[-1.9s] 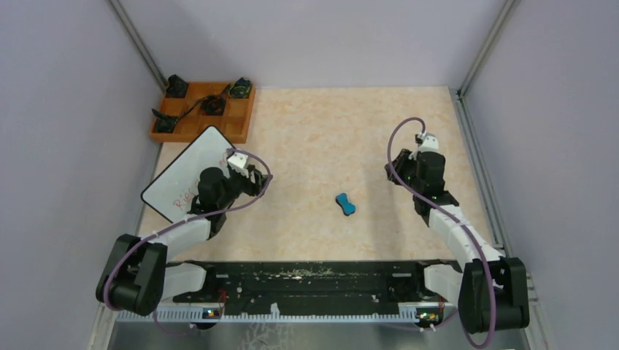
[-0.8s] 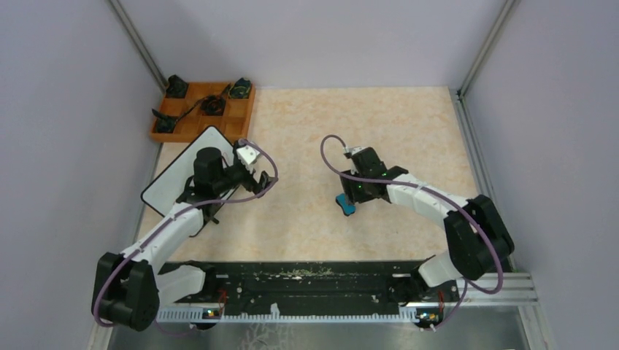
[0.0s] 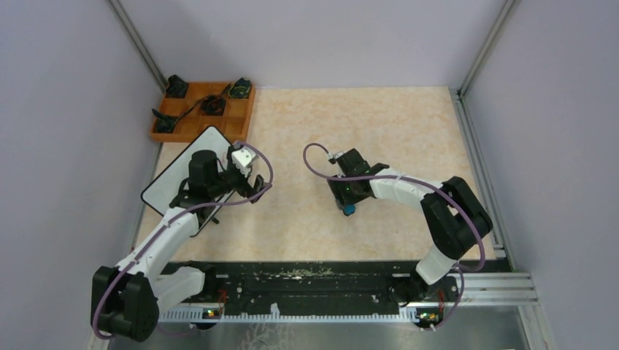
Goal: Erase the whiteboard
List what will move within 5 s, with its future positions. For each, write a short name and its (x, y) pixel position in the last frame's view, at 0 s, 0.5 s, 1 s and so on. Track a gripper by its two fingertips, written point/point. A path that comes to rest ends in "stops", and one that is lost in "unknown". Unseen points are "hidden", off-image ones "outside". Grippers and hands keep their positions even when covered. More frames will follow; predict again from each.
blue eraser: (345, 204) (345, 204) (343, 202) (340, 202) (336, 201) (333, 202) (330, 201) (327, 201) (324, 201) (322, 201) (319, 200)
robot's left gripper: (254, 165)/(271, 183) (252, 164)/(269, 183) (231, 134)/(248, 146) (188, 124)/(208, 131) (154, 144)/(174, 147) (138, 161)/(155, 164) (141, 181)/(155, 183) (141, 190)/(152, 191) (142, 191)/(153, 192) (146, 191)/(154, 192) (149, 193)/(153, 193)
robot's right gripper: (339, 205)/(352, 199) (343, 203)/(347, 201) (341, 201)/(345, 199) (338, 200)/(341, 199) (333, 200)/(337, 199) (330, 200)/(334, 199) (328, 201)/(331, 199) (324, 200)/(328, 199) (321, 200)/(325, 199) (319, 200)/(322, 198) (316, 201)/(319, 199)

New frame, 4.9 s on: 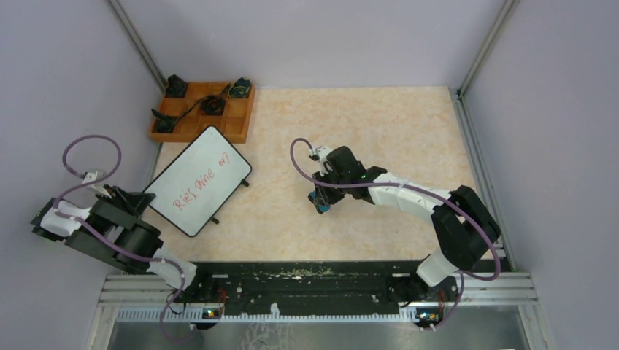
blue eraser: (319, 201) (315, 196) (303, 184) (273, 167) (249, 158) (233, 153) (224, 163) (213, 176) (229, 149) (234, 152) (227, 163)
robot's right gripper: (316, 201)/(319, 199) (315, 200)/(319, 198) (299, 184)/(303, 181) (271, 168)/(274, 165) (236, 153)/(239, 150) (230, 155)/(233, 153) (223, 162)/(226, 159) (211, 179)/(213, 175) (227, 150)/(230, 147) (232, 149)/(235, 147) (223, 166)/(226, 163)

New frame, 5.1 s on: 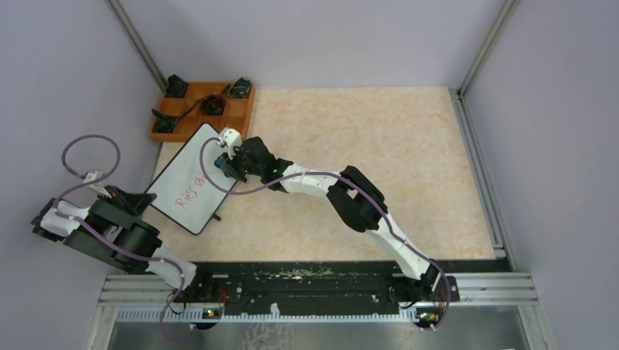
blue eraser: (224, 166) (227, 162) (223, 141) (213, 169) (206, 184) (190, 183) (199, 176) (220, 154) (207, 167) (186, 206) (186, 211)
robot's right gripper: (221, 169)/(224, 165) (227, 163)/(229, 160) (220, 143)/(223, 140) (210, 172)/(213, 168) (205, 190)/(207, 186) (188, 182)/(190, 178) (198, 178)/(200, 174) (218, 155)/(221, 152) (204, 172)/(206, 168) (184, 207)/(186, 204) (184, 214)/(186, 210)

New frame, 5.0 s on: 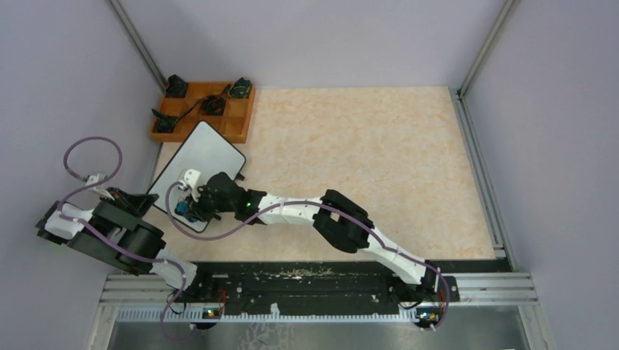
blue eraser: (186, 211) (188, 201) (208, 171) (209, 169) (193, 192) (179, 210) (182, 199) (190, 187) (191, 191) (186, 206) (187, 209)
robot's right gripper: (184, 213)/(186, 209) (188, 202)/(190, 198) (207, 171)/(209, 168) (207, 172)/(209, 169) (186, 198)/(189, 194) (178, 214)/(180, 210) (179, 202)/(181, 198) (194, 185)/(197, 181) (190, 193)/(192, 190) (184, 209)/(187, 205) (185, 217)/(187, 213)

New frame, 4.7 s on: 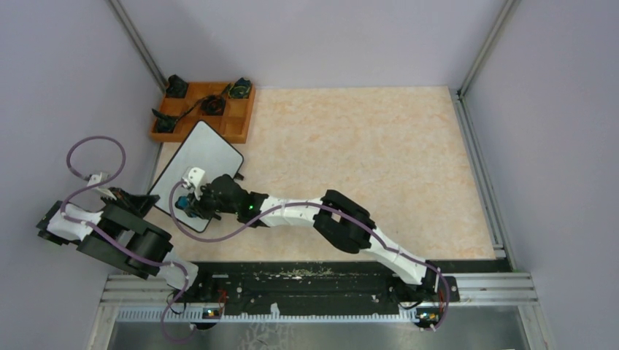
blue eraser: (186, 206) (188, 213) (195, 206) (193, 194) (182, 204) (181, 206) (196, 190) (238, 163) (315, 137) (358, 152) (366, 166)
robot's right gripper: (184, 209)/(186, 206) (187, 221)/(189, 217) (194, 208)/(196, 205) (199, 189)/(201, 185) (178, 215)/(179, 211) (180, 211)/(182, 207) (190, 190)/(192, 186) (237, 172)/(240, 169) (312, 127)/(316, 125) (364, 156)/(368, 155) (364, 167)/(368, 167)

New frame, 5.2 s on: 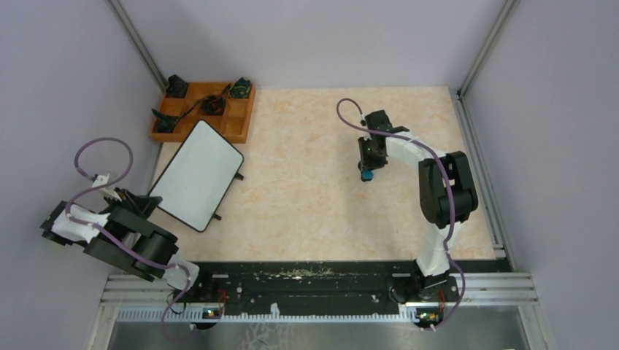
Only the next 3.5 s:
robot's left gripper: (158, 196)/(161, 196) (155, 197)/(164, 198) (140, 186)/(156, 189) (127, 168)/(147, 172) (175, 140)/(192, 145) (253, 140)/(269, 148) (283, 164)/(299, 172) (276, 162)/(292, 167)
robot's right gripper: (363, 169)/(368, 169) (356, 169)/(370, 168) (355, 169)/(370, 168) (353, 164)/(377, 162) (359, 158)/(384, 158) (371, 163)/(398, 163) (375, 160)/(402, 161) (381, 164)/(408, 166)

